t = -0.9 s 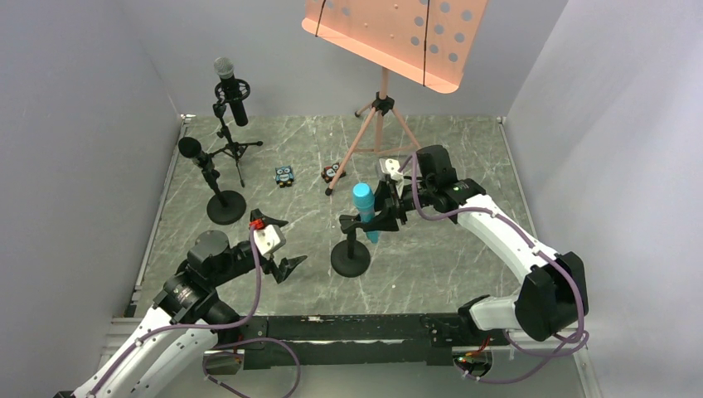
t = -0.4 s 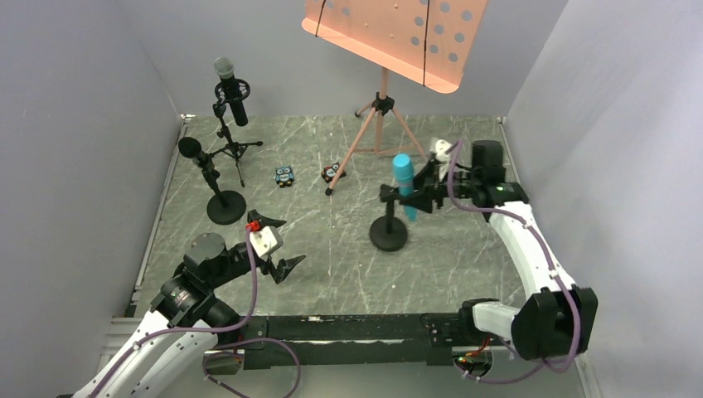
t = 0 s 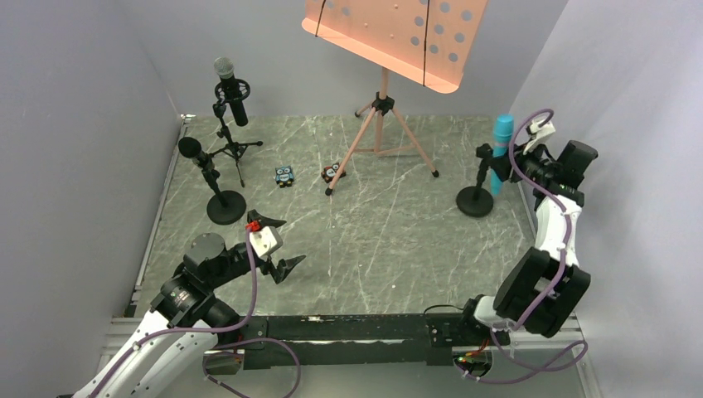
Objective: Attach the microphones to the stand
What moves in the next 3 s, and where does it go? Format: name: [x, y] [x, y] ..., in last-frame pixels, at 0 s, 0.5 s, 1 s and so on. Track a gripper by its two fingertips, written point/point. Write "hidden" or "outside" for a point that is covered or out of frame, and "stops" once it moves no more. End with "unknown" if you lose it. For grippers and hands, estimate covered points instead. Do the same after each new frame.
blue microphone: [500, 152] [513, 138] [516, 141] stops
black round-base microphone stand: [477, 189] [483, 172] stops
robot's left gripper: [286, 222]/[305, 254] [285, 223]/[304, 255] [285, 223]/[304, 255] [274, 218]/[299, 243] [257, 197]/[288, 215] [254, 190]/[286, 209] [250, 197]/[283, 211]
robot's right gripper: [488, 159]/[499, 154] [501, 141]/[513, 139] [497, 145]/[526, 138] [508, 163]/[540, 157] [499, 181]/[533, 176] [442, 190]/[466, 178] [456, 189]/[489, 185]

